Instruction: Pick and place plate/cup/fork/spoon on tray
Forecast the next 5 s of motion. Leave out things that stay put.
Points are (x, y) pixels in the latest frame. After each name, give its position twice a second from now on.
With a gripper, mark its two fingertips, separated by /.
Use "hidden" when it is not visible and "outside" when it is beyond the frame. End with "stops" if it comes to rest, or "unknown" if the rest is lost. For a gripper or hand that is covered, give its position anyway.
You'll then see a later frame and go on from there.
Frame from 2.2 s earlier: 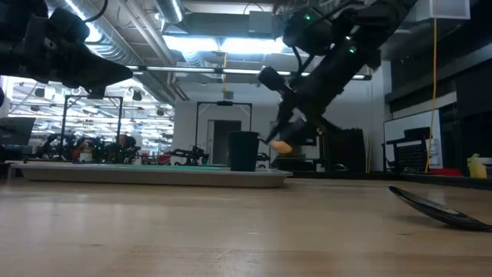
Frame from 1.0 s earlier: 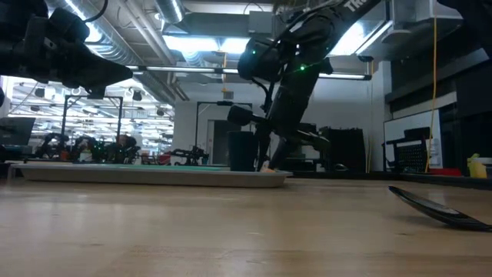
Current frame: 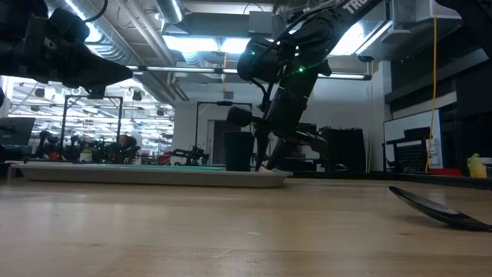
robot's right gripper: (253, 169)/(260, 171) (251, 166)/(258, 168) (253, 167)/(260, 170) (253, 167)/(260, 170) (255, 168)/(262, 171) (253, 164)/(263, 168) (290, 117)/(300, 119) (390, 121)/(395, 125) (438, 174)/(443, 178) outside outside

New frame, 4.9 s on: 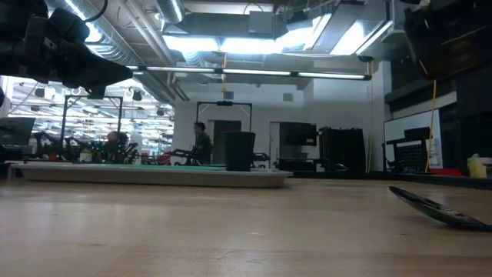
black plastic spoon: (452, 215) (452, 215) (454, 215) (378, 169) (288, 86) (243, 147) (239, 165) (244, 170) (244, 171) hidden hidden
robot's right gripper: outside outside outside (425, 195)/(425, 195) (278, 83)/(278, 83) (225, 135)/(225, 135) (239, 156)/(239, 156) (243, 164)/(244, 164) (242, 163)/(245, 164) (242, 163)/(248, 165) (236, 161)/(242, 163)

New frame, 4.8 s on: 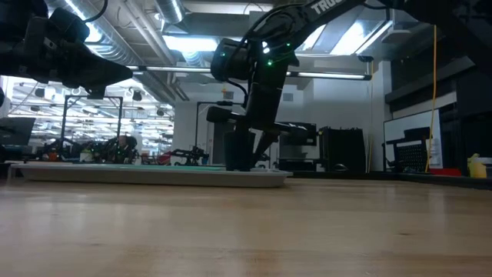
robot's right gripper: (241, 163)/(248, 165) (233, 162)/(239, 164) (227, 167)/(229, 167) (223, 172)/(224, 173) (226, 174)/(226, 175) (233, 175)/(233, 175) (233, 173)/(233, 173) (229, 164)/(229, 164) (223, 164)/(224, 164) (225, 168)/(225, 168) (229, 169)/(229, 169)

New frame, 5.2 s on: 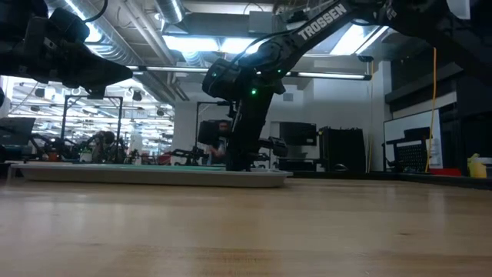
robot's right gripper: (232, 170)/(232, 170) (225, 159)/(225, 159) (216, 132)/(216, 132) (237, 143)/(238, 143) (241, 155)/(241, 155) (216, 136)/(217, 136) (214, 129)/(215, 129) (319, 98)/(320, 98) (369, 83)/(368, 84) (383, 69)/(382, 71) (387, 71)/(386, 72)

